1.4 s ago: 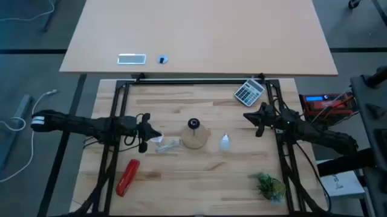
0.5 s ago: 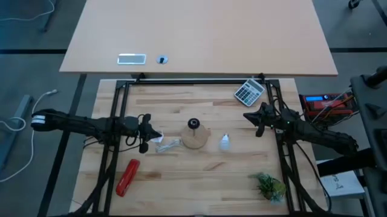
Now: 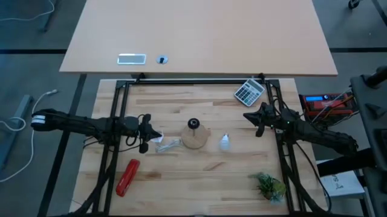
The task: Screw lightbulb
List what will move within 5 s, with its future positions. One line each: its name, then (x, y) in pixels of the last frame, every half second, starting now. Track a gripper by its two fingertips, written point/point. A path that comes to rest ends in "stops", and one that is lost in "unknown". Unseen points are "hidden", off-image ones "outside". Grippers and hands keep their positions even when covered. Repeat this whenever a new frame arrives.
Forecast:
robot's left gripper: (161, 136)/(161, 136) (161, 136)/(161, 136) (165, 133)/(165, 133) (166, 124)/(166, 124) (167, 122)/(167, 122) (173, 127)/(173, 127) (166, 151)/(166, 151) (177, 152)/(177, 152) (186, 147)/(186, 147) (197, 156)/(197, 156) (212, 158)/(212, 158)
robot's right gripper: (243, 115)/(243, 115) (243, 115)/(243, 115) (243, 115)/(243, 115) (246, 113)/(246, 113) (247, 118)/(247, 118) (249, 122)/(249, 122) (244, 131)/(244, 130) (242, 128)/(242, 127) (238, 132)/(238, 132) (238, 135)/(238, 135) (241, 127)/(241, 126)

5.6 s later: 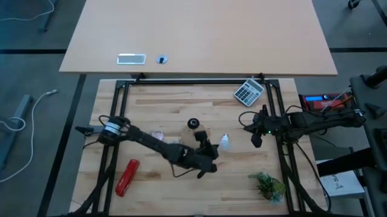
robot's left gripper: (218, 144)/(218, 144) (227, 139)/(227, 139) (226, 138)/(229, 143) (224, 133)/(230, 141) (224, 135)/(229, 142) (225, 144)/(229, 151) (224, 146)/(227, 154) (222, 141)/(226, 149) (219, 146)/(222, 155) stops

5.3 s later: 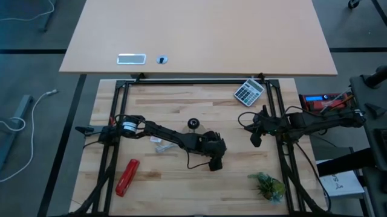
white light bulb: hidden hidden hidden hidden hidden hidden (188, 138) (180, 141) hidden hidden hidden
robot's left gripper: (219, 148)/(221, 158) (216, 150)/(218, 160) (212, 154)/(212, 165) (190, 159)/(189, 170) (182, 166)/(181, 177) (183, 155)/(181, 167) (185, 135)/(187, 147) (180, 139)/(183, 149) (175, 136)/(180, 146) (175, 152)/(180, 161) (169, 158)/(175, 166)
robot's right gripper: (245, 129)/(245, 129) (245, 129)/(245, 129) (243, 130)/(243, 130) (241, 132)/(241, 131) (238, 132)/(238, 132) (233, 134)/(233, 134) stops

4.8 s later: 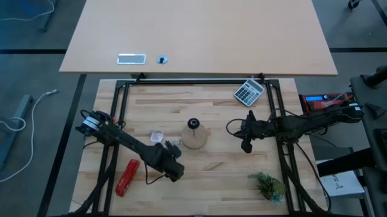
white light bulb: hidden hidden hidden hidden hidden (184, 157) (186, 156) (190, 155) (192, 147) (192, 146) (187, 138)
robot's left gripper: (168, 158)/(174, 165) (170, 158)/(176, 165) (172, 161)/(176, 165) (173, 159)/(178, 165) (173, 159)/(177, 163) (179, 162)/(182, 166) (193, 154)/(194, 160) (194, 152)/(195, 157) (200, 146)/(198, 149) (201, 147)/(197, 146) (199, 143)/(195, 142)
robot's right gripper: (234, 136)/(234, 135) (234, 136)/(234, 135) (234, 136)/(234, 135) (234, 136)/(234, 135) (236, 137)/(236, 136) (236, 137)/(236, 136) (236, 137)/(236, 136) (232, 139)/(232, 139) (231, 140)/(231, 140) stops

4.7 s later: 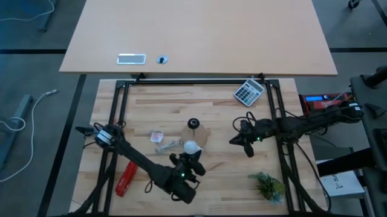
white light bulb: (191, 148) (184, 132) (180, 126) (184, 134) (188, 142) (188, 152) (186, 162) (187, 165) (192, 165) stops
robot's left gripper: (201, 149)/(196, 148) (196, 137)/(192, 137) (186, 120)/(189, 125) (196, 141)/(200, 148) (192, 136)/(196, 143) (188, 145)/(189, 153) (193, 157)/(194, 164) (192, 160)/(194, 166) (199, 160)/(200, 167) stops
robot's right gripper: (229, 143)/(229, 143) (230, 143)/(230, 143) (229, 143)/(229, 142) (228, 144)/(228, 143) (232, 145)/(232, 144) (228, 138)/(228, 137) (222, 145)/(222, 144) (216, 151)/(216, 151) (209, 161)/(208, 159) (203, 169)/(201, 161) (202, 169)/(200, 163)

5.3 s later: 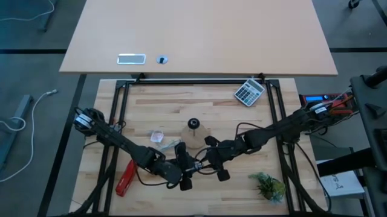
white light bulb: (194, 165) (202, 157) (210, 149) (212, 149) (207, 154) (205, 157) (204, 157) (193, 141) (185, 118) hidden hidden
robot's left gripper: (199, 160)/(201, 167) (199, 157)/(200, 163) (200, 149)/(202, 154) (204, 148)/(206, 158) (206, 145)/(211, 162) (208, 149)/(211, 163) (208, 149)/(211, 162) (202, 141)/(206, 154) (186, 111)/(189, 122) (191, 103)/(194, 114) (190, 108)/(193, 118)
robot's right gripper: (202, 168)/(201, 164) (207, 163)/(206, 159) (220, 152)/(219, 148) (230, 151)/(229, 147) (219, 156)/(217, 151) (216, 158)/(214, 154) (216, 159)/(215, 154) (216, 158)/(214, 150) (221, 153)/(220, 146) (225, 148)/(225, 142) (225, 148)/(225, 142)

